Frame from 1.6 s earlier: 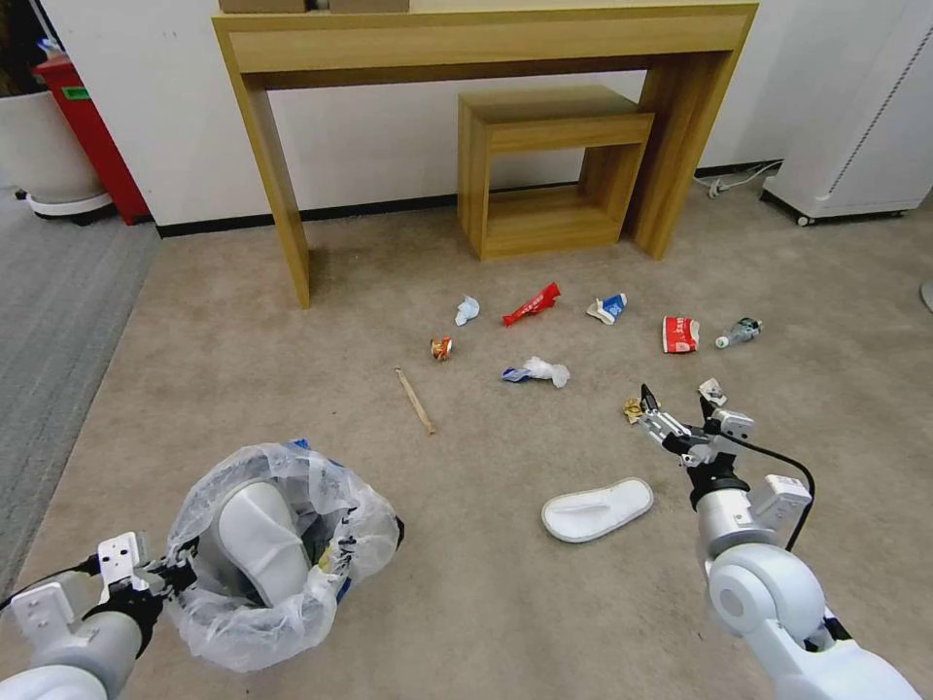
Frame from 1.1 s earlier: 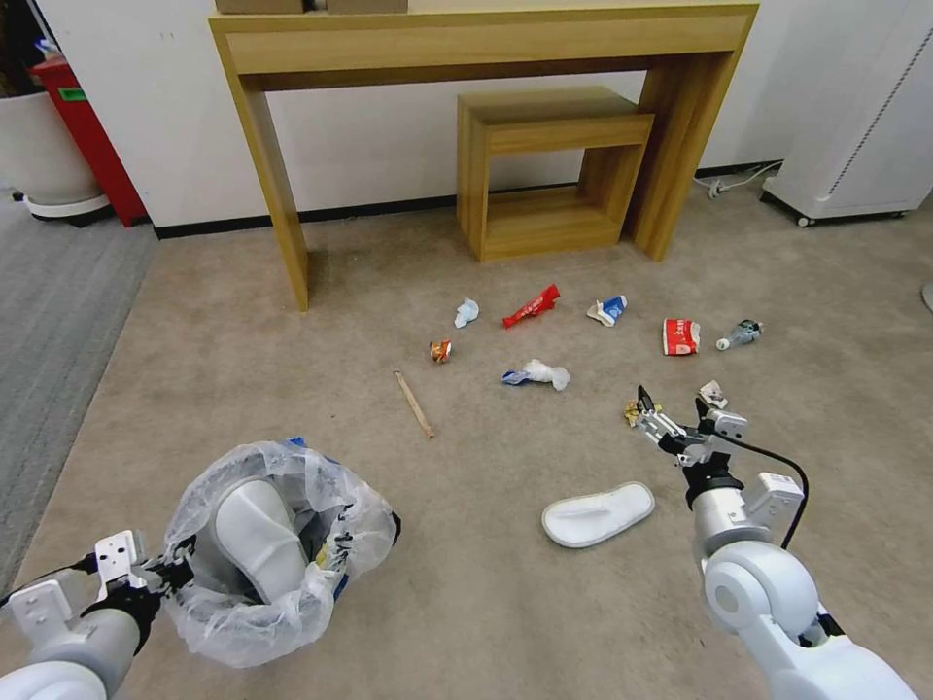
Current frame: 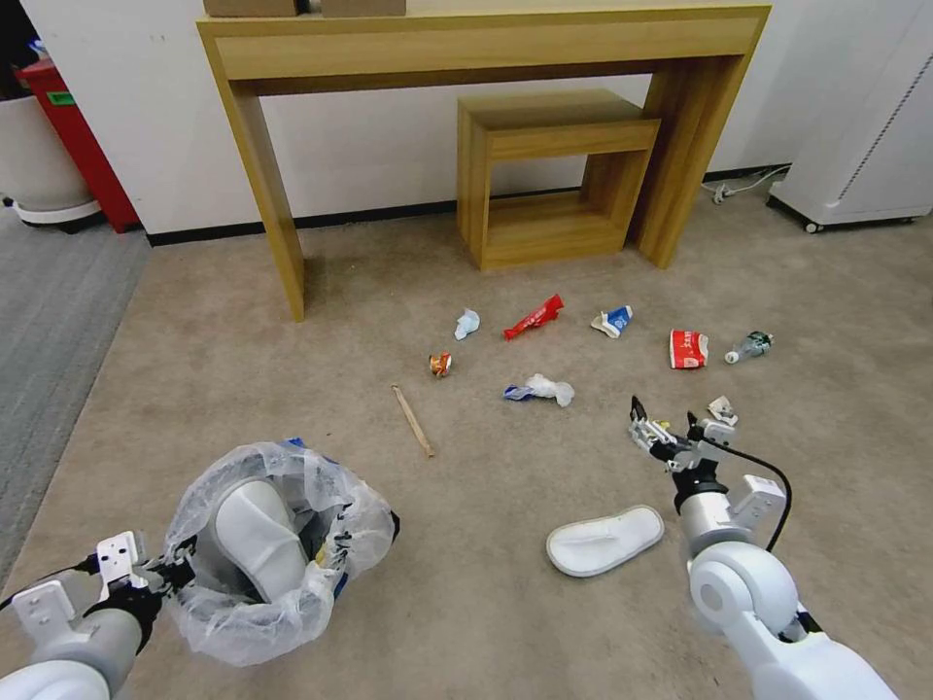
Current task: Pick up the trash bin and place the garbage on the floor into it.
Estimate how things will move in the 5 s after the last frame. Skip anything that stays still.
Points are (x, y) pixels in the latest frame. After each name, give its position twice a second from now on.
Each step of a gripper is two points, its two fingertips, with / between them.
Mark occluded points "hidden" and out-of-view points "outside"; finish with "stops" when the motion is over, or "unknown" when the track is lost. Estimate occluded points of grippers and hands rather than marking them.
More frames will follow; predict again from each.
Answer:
trash bin with plastic liner: (280, 551) (280, 553) (280, 555) (283, 557) (291, 556) (295, 554) (294, 554) (306, 546) (321, 538) stops
white slipper: (605, 541) (605, 541) (605, 541) (605, 541) (605, 541) (602, 536) (610, 490) (556, 357) (465, 284) (368, 343) (293, 400)
robot's left gripper: (193, 542)/(194, 541) (196, 541)/(197, 541) (195, 545)/(196, 545) (196, 549)/(197, 549) (205, 548)/(205, 548) (210, 545)/(210, 545) (207, 545)/(208, 545) (217, 537)/(217, 537) (235, 524)/(235, 524) stops
robot's right gripper: (689, 422)/(635, 404) (650, 526)/(612, 483) (640, 552)/(609, 513) (621, 551)/(595, 520) (610, 545)/(591, 524) (599, 538)/(598, 537) (611, 494)/(611, 494) (567, 324)/(567, 324) (471, 339)/(470, 339) (381, 373)/(381, 374) (315, 436)/(315, 436)

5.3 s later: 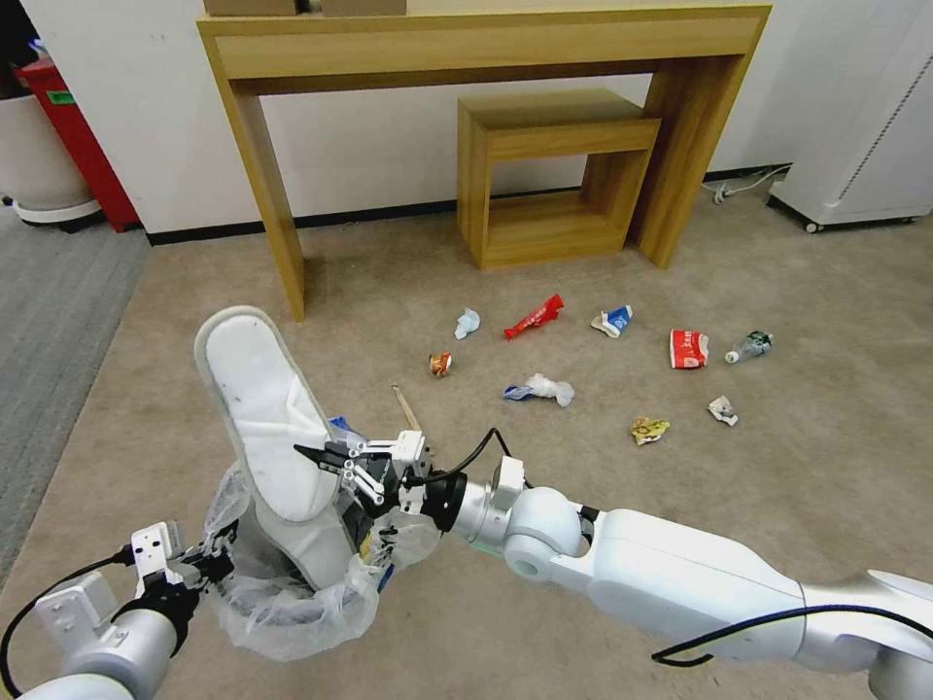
trash bin with plastic liner: (321, 538) (316, 535) (316, 532) (316, 533) (315, 535) (314, 540) (316, 546) (319, 551) (316, 551) (302, 547) (300, 545)
white slipper: (270, 417) (261, 451) (257, 477) (255, 494) (254, 512) (255, 517) (258, 521) (262, 525) (261, 525) (246, 521) (246, 521)
robot's left gripper: (235, 525)/(236, 525) (234, 522)/(234, 522) (231, 520)/(232, 519) (230, 519)/(230, 519) (225, 525)/(226, 524) (221, 528)/(221, 528) (226, 549)/(226, 549) (227, 537)/(228, 536) (226, 536)/(226, 536) (213, 534)/(213, 534) (213, 534)/(213, 534)
robot's right gripper: (301, 448)/(301, 449) (298, 476)/(298, 477) (301, 482)/(296, 496) (320, 456)/(299, 513) (325, 450)/(298, 507) (420, 341)/(379, 393) (595, 271)/(542, 293) (745, 289)/(678, 285) (788, 379)/(715, 365) (761, 388)/(691, 376) (755, 389)/(686, 378)

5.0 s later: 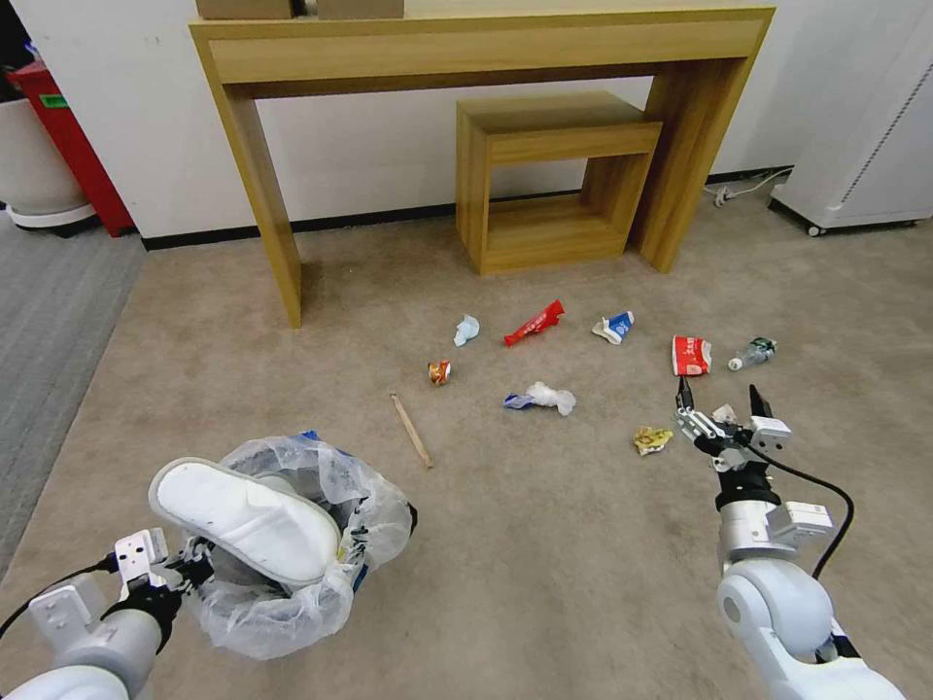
trash bin with plastic liner: (300, 545) (299, 545) (298, 545) (297, 545) (294, 542) (290, 541) (287, 541) (282, 543) stops
white slipper: (246, 521) (243, 522) (242, 522) (241, 521) (239, 520) (236, 518) (232, 518) (226, 519) stops
wooden stick: (411, 430) (411, 449) (410, 455) (423, 456) (439, 454) (443, 454) (444, 456) (445, 474) (445, 483) (445, 491) (445, 498)
robot's left gripper: (213, 534)/(213, 534) (211, 535)/(212, 535) (209, 535)/(209, 535) (209, 536)/(210, 536) (209, 536)/(209, 535) (205, 533)/(205, 533) (200, 534)/(200, 534) (191, 536)/(192, 536) stops
robot's right gripper: (755, 389)/(686, 378) (748, 387)/(680, 377) (743, 388)/(675, 378) (742, 388)/(675, 377) (741, 388)/(674, 377) (742, 386)/(675, 375) (743, 387)/(676, 377) (741, 388)/(674, 379) (738, 389)/(671, 380) (731, 389)/(664, 380) (705, 391)/(641, 382)

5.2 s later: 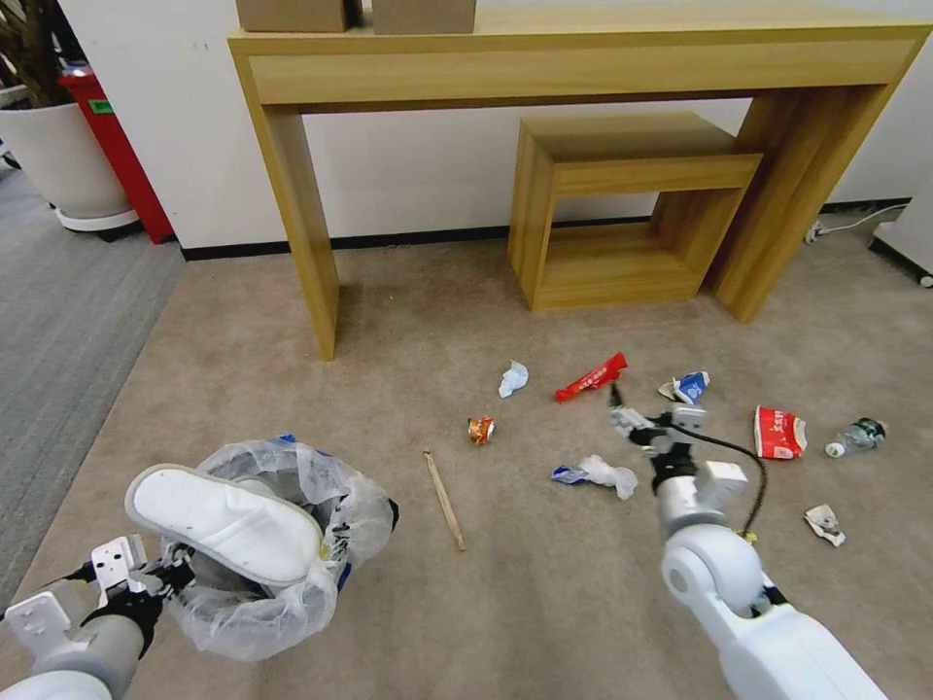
robot's right gripper: (664, 399)/(606, 389) (566, 493)/(513, 486) (496, 509)/(447, 518) (486, 513)/(440, 526) (486, 515)/(442, 527) (484, 519)/(444, 531) (473, 524)/(440, 534) (469, 525)/(445, 533) (466, 528)/(451, 533) (463, 529)/(456, 532) (464, 530)/(460, 531)

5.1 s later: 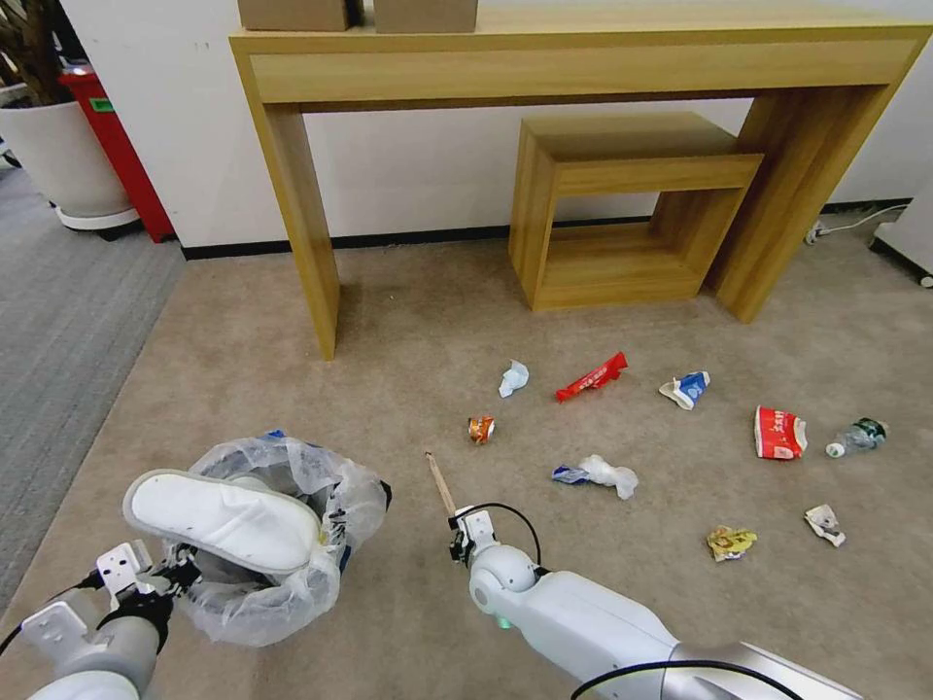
white slipper: (223, 521) (223, 519) (230, 518) (233, 516) (231, 516) (229, 515) (231, 517) (241, 522) (250, 527) stops
wooden stick: (448, 502) (455, 436) (391, 315) (276, 344) (249, 387) (223, 429) (214, 459) (231, 469) (248, 479) (255, 485) (255, 489)
robot's right gripper: (463, 530)/(459, 531) (460, 499)/(456, 500) (416, 381)/(416, 381) (319, 429)/(319, 429) (293, 470)/(293, 471) (279, 490)/(278, 491) (259, 499)/(259, 500) (277, 500)/(276, 500) (289, 486)/(262, 516) (308, 466)/(256, 525) (291, 465)/(234, 529)

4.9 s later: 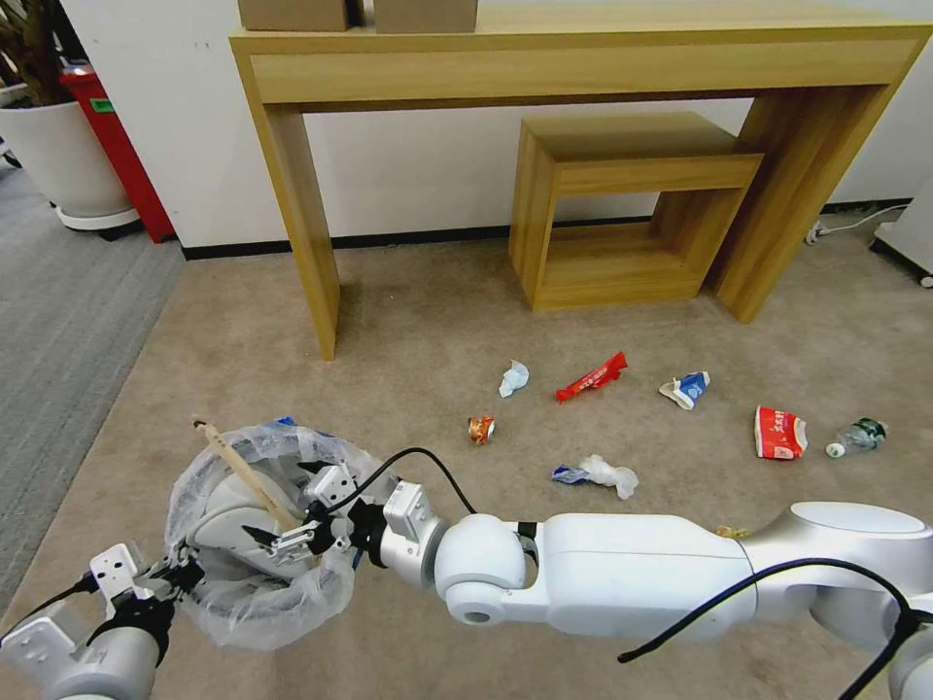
wooden stick: (255, 487) (256, 494) (260, 496) (269, 498) (277, 499) (272, 495) (270, 493) (270, 499) (264, 497) stops
robot's right gripper: (298, 466)/(242, 529) (313, 399)/(251, 450) (472, 293)/(417, 308) (648, 287)/(593, 282) (731, 351)/(665, 343) (743, 367)/(676, 360) (731, 375)/(667, 367) (729, 379)/(665, 371) (726, 379)/(661, 372) stops

